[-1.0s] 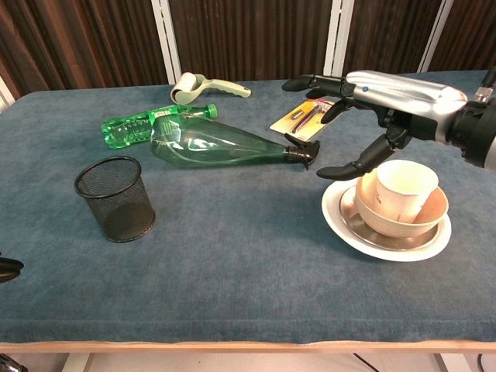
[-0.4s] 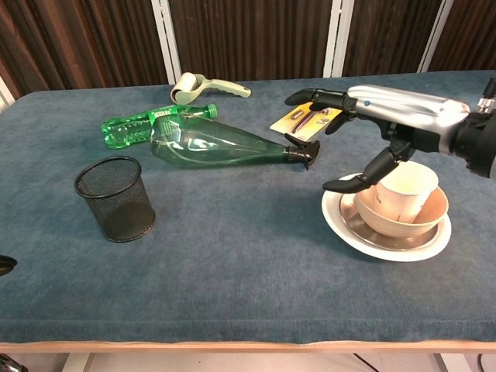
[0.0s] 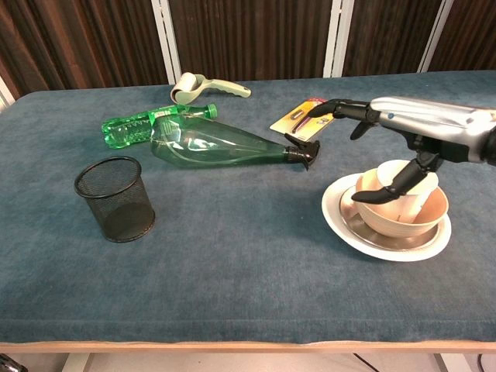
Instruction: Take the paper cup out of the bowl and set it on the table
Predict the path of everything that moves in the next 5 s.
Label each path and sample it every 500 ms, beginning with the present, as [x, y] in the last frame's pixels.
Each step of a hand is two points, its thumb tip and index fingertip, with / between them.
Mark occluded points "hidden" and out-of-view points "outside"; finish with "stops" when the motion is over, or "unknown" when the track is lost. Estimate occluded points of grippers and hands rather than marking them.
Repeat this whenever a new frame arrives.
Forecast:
white paper cup: [404, 193] [404, 193] [404, 193] [404, 193] [405, 194] [413, 193] [461, 159] [494, 178] hidden hidden hidden
right robot hand: [353, 197]/[308, 115] [394, 205]/[346, 123] [417, 202]/[371, 121] [416, 207]/[374, 143] [412, 206]/[380, 160] [411, 198]/[392, 165] [470, 159]/[455, 122] outside outside outside outside

